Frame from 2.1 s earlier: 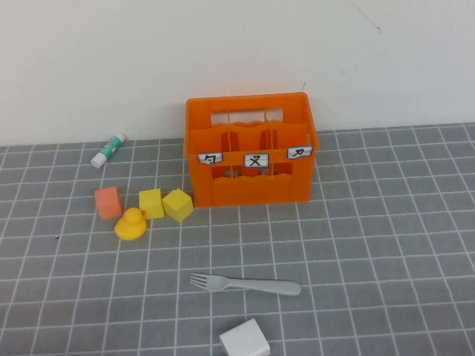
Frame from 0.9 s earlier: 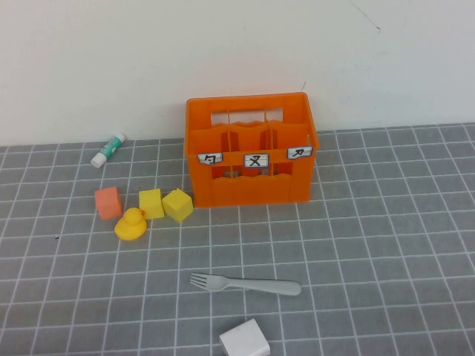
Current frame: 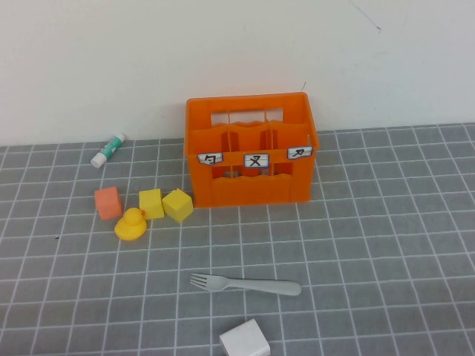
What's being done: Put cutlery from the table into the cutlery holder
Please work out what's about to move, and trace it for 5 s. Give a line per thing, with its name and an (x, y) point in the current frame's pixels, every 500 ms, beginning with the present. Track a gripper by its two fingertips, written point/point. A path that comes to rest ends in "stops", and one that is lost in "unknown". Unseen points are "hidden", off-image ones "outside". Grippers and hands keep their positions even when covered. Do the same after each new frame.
grey plastic fork: (246, 285) (246, 285) (246, 285) (246, 285) (246, 285) (246, 285) (246, 285) (247, 285) (242, 271) (233, 192) (228, 79)
robot's right gripper: outside outside outside (384, 230)/(384, 230) (303, 248)/(303, 248) (257, 292)/(254, 278) (241, 295)/(242, 269) (241, 294)/(244, 279) (231, 269)/(233, 261) (234, 167)/(242, 160) (222, 75)/(231, 70)

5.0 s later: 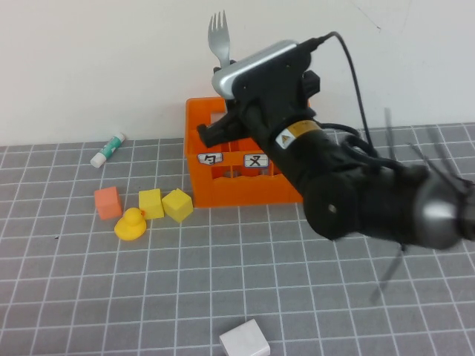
grey plastic fork: (228, 79) (233, 110) (246, 141) (259, 166) stops
robot's right gripper: (222, 75)/(231, 70) (229, 97)/(238, 93) (238, 107)/(255, 101) (250, 113)/(251, 112) (384, 221)/(384, 221) (474, 283)/(474, 283) outside outside outside stops

